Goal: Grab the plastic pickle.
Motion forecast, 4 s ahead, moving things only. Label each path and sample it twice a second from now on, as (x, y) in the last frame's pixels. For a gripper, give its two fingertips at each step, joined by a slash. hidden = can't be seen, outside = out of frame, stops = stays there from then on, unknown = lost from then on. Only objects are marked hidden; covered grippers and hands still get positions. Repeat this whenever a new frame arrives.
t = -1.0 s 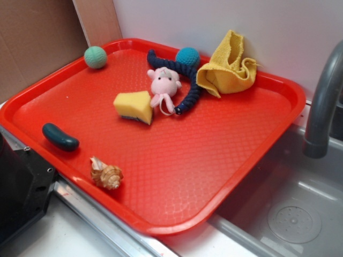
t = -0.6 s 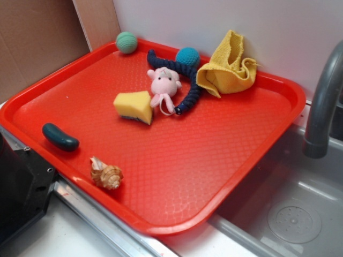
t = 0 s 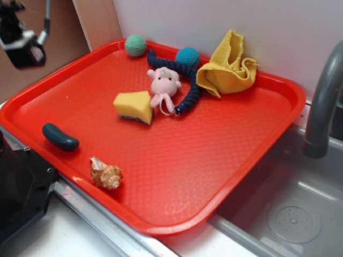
dark green plastic pickle: (60, 138) (60, 138) (59, 138) (71, 130) (77, 127) (79, 130) (83, 130) (79, 122) (73, 81)
robot's right gripper: outside/(37, 63) (33, 105)/(75, 97) (43, 137)/(85, 129) (60, 133)/(99, 127) (75, 123)/(107, 123) (79, 126)/(99, 126) (79, 129)/(112, 128) (84, 128)/(108, 128) (80, 79)/(102, 84)

